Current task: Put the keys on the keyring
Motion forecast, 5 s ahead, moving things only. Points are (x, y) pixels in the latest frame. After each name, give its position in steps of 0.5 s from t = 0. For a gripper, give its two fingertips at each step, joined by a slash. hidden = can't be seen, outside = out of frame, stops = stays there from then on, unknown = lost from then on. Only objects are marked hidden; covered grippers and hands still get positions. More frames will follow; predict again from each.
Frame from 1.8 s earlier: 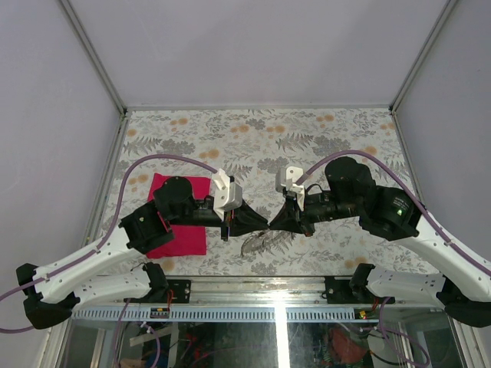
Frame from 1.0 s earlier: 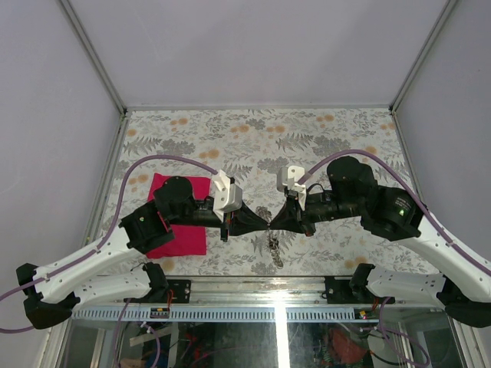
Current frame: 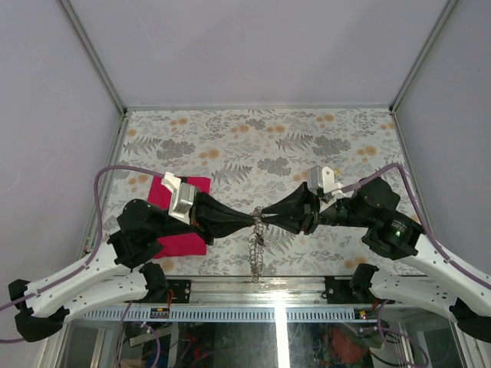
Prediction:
large wire keyring with clips: (256, 243) (252, 233) (254, 233) (257, 234) (266, 238) (273, 239) (273, 240) (274, 242) (277, 244) (268, 241) (260, 236)
key with black head: (261, 241) (258, 239) (261, 237) (263, 235) (271, 237) (277, 238) (278, 240) (279, 242) (281, 242) (274, 241) (263, 238)
robot's left gripper: (256, 220)/(256, 220) (255, 217)/(255, 218) (256, 217)/(256, 217) (256, 217)/(256, 217) (255, 212)/(256, 220) (261, 212)/(263, 221) (271, 218)/(272, 226) (275, 220)/(275, 227) (277, 221)/(277, 227) (276, 226)/(276, 226) (258, 218)/(258, 219)
robot's right gripper: (262, 218)/(262, 211) (263, 220)/(263, 212) (261, 221)/(260, 214) (258, 217)/(258, 217) (269, 215)/(269, 215) (279, 219)/(279, 219) (281, 224)/(281, 224) (280, 226)/(280, 226) (277, 227)/(277, 227) (276, 227)/(276, 226) (276, 226)/(277, 214)

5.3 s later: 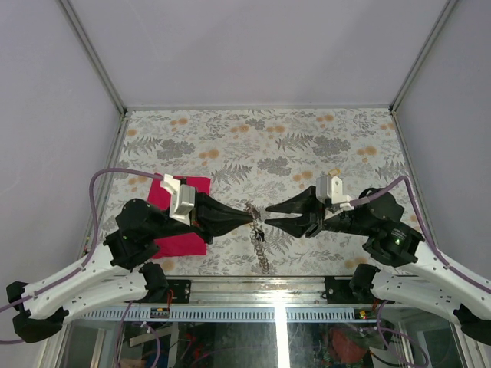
large wire keyring with clips: (257, 237) (254, 233) (252, 235) (253, 237) (268, 237) (281, 237) (293, 238) (311, 228) (311, 223) stops
key with black head: (261, 236) (261, 233) (259, 235) (260, 236) (274, 236) (286, 240) (298, 242) (315, 228) (315, 223) stops
robot's left gripper: (253, 217)/(254, 218) (254, 217)/(254, 217) (254, 217)/(254, 217) (253, 220)/(253, 221) (251, 210)/(252, 221) (262, 203)/(264, 213) (274, 191)/(279, 198) (289, 183)/(295, 186) (304, 200)/(314, 202) (304, 201)/(318, 202) (308, 201)/(319, 202)
robot's right gripper: (265, 220)/(266, 209) (259, 219)/(260, 209) (255, 220)/(255, 213) (254, 218)/(254, 218) (270, 219)/(270, 219) (284, 225)/(284, 225) (298, 223)/(298, 223) (320, 211)/(320, 211) (321, 201)/(321, 201) stops

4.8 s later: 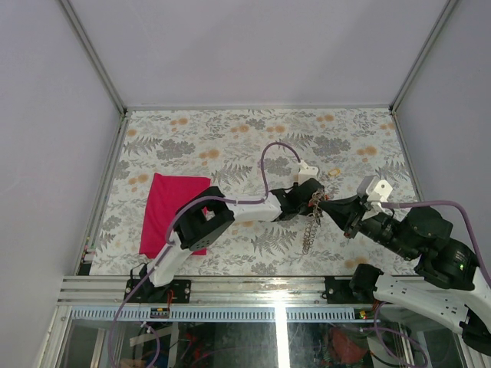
key with green tag: hidden hidden hidden (308, 199) (297, 212) (276, 239) (268, 247) stops
key with black head: (318, 219) (316, 222) (315, 221) (313, 223) (313, 225) (315, 225) (314, 224) (313, 226) stops
robot's left gripper: (306, 203)/(318, 204) (311, 199)/(319, 199) (314, 198)/(317, 198) (306, 200)/(307, 200) (296, 192)/(296, 192) (274, 239)/(274, 239) (268, 236)/(271, 239) (264, 223)/(271, 227) (262, 232)/(271, 235) (263, 237)/(268, 239) (264, 238)/(267, 240)

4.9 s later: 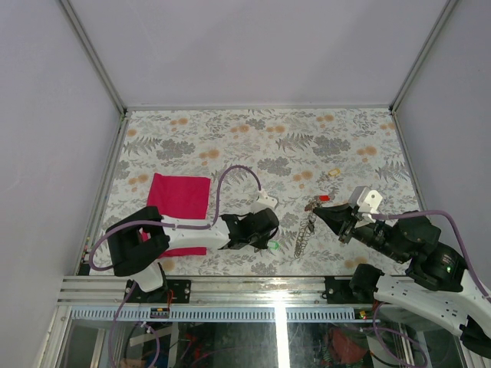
large wire keyring with clips: (306, 226) (306, 226) (304, 227) (299, 231) (289, 243) (279, 254) (277, 255) (271, 262) (269, 259) stops
key with black head: (311, 228) (311, 228) (307, 229) (302, 233) (293, 242) (284, 250) (281, 252) (278, 260) (276, 262) (277, 260) (279, 258)
robot's left gripper: (264, 238)/(267, 239) (266, 239)/(266, 239) (265, 222)/(265, 222) (265, 219)/(265, 220) (266, 232)/(266, 233) (263, 240)/(263, 240) (264, 238)/(264, 238) (266, 238)/(266, 239) (266, 243)/(266, 243) stops
robot's right gripper: (313, 208)/(313, 208) (313, 208)/(313, 208) (313, 208)/(313, 208) (294, 222)/(294, 222) (280, 242)/(280, 242) (274, 241)/(274, 241) (277, 239)/(277, 239) (272, 241)/(272, 241) (271, 244)/(271, 244) (270, 241)/(270, 241) (271, 238)/(271, 238)

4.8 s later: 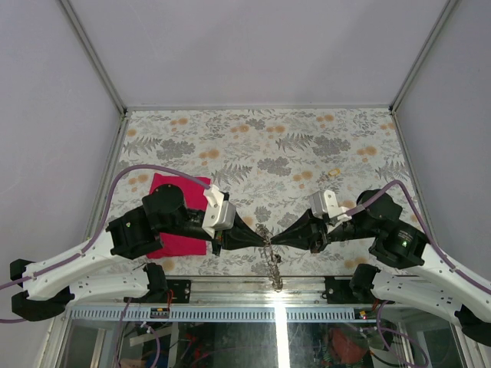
large wire keyring with clips: (270, 257) (273, 255) (273, 248) (272, 241) (270, 235) (272, 235) (274, 236) (268, 240) (262, 248) (257, 250) (258, 251)
key with green tag: (264, 250) (263, 249) (264, 239) (263, 227) (266, 221) (269, 226) (267, 230) (265, 232) hidden hidden hidden
key with black head: (278, 258) (281, 256) (279, 249) (279, 241) (273, 239) (279, 236) (280, 235) (272, 241) (265, 251) stops
robot's left gripper: (267, 245)/(267, 245) (268, 245)/(268, 245) (268, 238)/(268, 238) (265, 224)/(265, 233) (266, 209)/(269, 222) (273, 212)/(275, 218) (274, 216)/(274, 217) (270, 225)/(270, 225) (261, 234)/(261, 235) stops
robot's right gripper: (271, 240)/(271, 240) (272, 234)/(272, 234) (273, 224)/(273, 224) (274, 216)/(274, 216) (274, 214)/(274, 214) (275, 214)/(275, 214) (276, 214)/(276, 214) (277, 230)/(279, 216) (268, 238)/(268, 225) (261, 237)/(260, 228) (259, 235)/(259, 235)

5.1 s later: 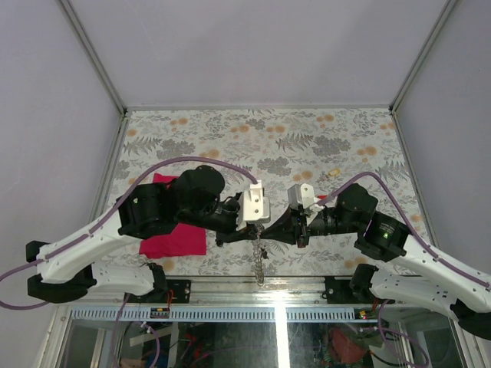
large wire keyring with clips: (259, 251) (260, 253) (261, 253) (263, 252) (264, 249) (267, 243) (267, 240) stops
key with green tag: hidden hidden hidden (259, 242) (259, 244) (264, 232) (265, 227) (265, 230) (265, 232) (265, 233) (261, 233)
key with black head: (265, 254) (266, 254) (267, 254) (268, 253) (269, 250) (272, 246) (273, 244) (272, 244) stops
robot's left gripper: (258, 234)/(258, 237) (255, 229)/(255, 239) (260, 229)/(260, 240) (261, 236)/(261, 240) (261, 235)/(261, 236) (264, 229)/(265, 233) (260, 215)/(262, 228) (271, 217)/(273, 229) (271, 221)/(272, 226) (272, 225)/(272, 225) (267, 224)/(267, 224)
robot's right gripper: (260, 235)/(260, 235) (262, 234)/(262, 234) (263, 236)/(263, 236) (266, 235)/(266, 235) (267, 231)/(267, 231) (270, 222)/(270, 222) (271, 221)/(271, 221) (272, 222)/(272, 222) (274, 222)/(274, 222) (273, 222)/(273, 222) (279, 228)/(279, 217)

